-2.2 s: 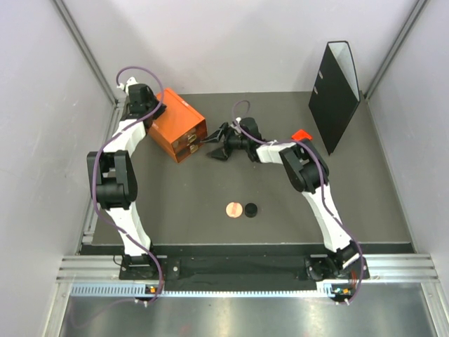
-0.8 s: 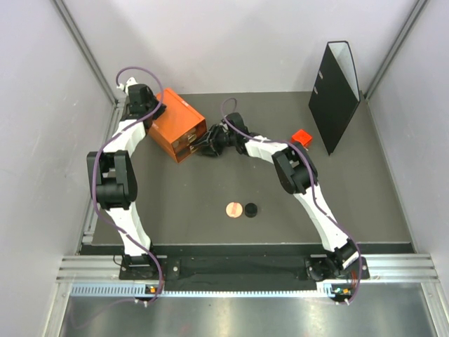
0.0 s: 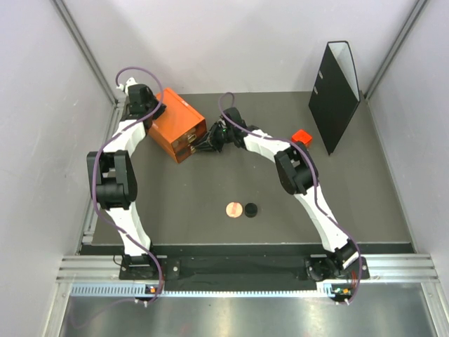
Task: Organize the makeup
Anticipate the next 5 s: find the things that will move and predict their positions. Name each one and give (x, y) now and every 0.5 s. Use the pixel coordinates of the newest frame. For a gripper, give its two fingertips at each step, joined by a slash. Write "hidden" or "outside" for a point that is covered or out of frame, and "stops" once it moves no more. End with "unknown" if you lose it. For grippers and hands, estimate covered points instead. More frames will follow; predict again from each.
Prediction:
clear drawer with gold handle: (184, 141) (193, 147) (203, 154) stops
robot's right gripper: (196, 148)/(197, 149) (203, 153)/(204, 154) (216, 159)/(217, 160) (224, 158)/(237, 161) (241, 182)/(260, 174) (248, 203)/(266, 190) (245, 210)/(259, 199) (246, 220)/(255, 211) (245, 206)/(252, 199) (228, 173)/(236, 168) (205, 147)/(213, 144)

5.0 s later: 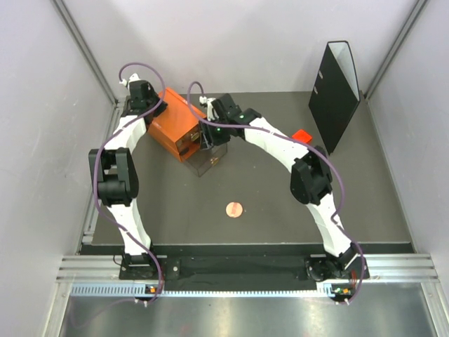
round peach powder puff: (234, 209) (234, 209) (234, 209) (234, 209) (234, 209) (235, 209) (221, 186) (210, 151) (218, 151) stops
robot's right gripper: (203, 148)/(211, 145) (198, 156)/(209, 153) (201, 146)/(215, 141) (229, 181)/(236, 175) (228, 211)/(235, 204) (234, 209)/(235, 209) (221, 187)/(221, 187) (209, 146)/(209, 146) (202, 151)/(214, 145) (206, 143)/(219, 137) (221, 164)/(235, 156)

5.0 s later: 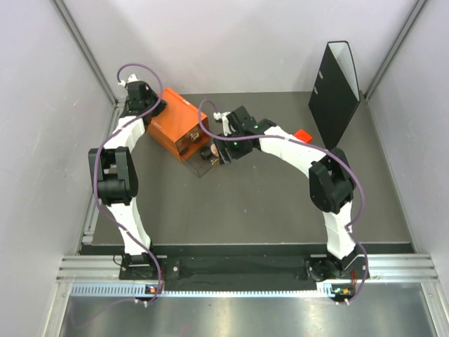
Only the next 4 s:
clear drawer with gold handle: (205, 154) (205, 154) (196, 148) (190, 143) stops
round peach powder puff: (218, 150) (218, 150) (208, 143) (203, 140) stops
robot's left gripper: (166, 104)/(166, 104) (166, 104)/(166, 104) (166, 104)/(166, 104) (166, 104)/(166, 104) (166, 104)/(166, 104) (165, 105)/(170, 101) (155, 106)/(172, 94) (133, 106)/(155, 97) (135, 104)/(158, 98)
robot's right gripper: (222, 163)/(235, 156) (210, 162)/(224, 155) (196, 152)/(212, 146) (186, 146)/(201, 144) (191, 153)/(205, 150) (221, 137)/(237, 134) (231, 123)/(249, 120) (254, 117)/(276, 113) (269, 113)/(292, 110)

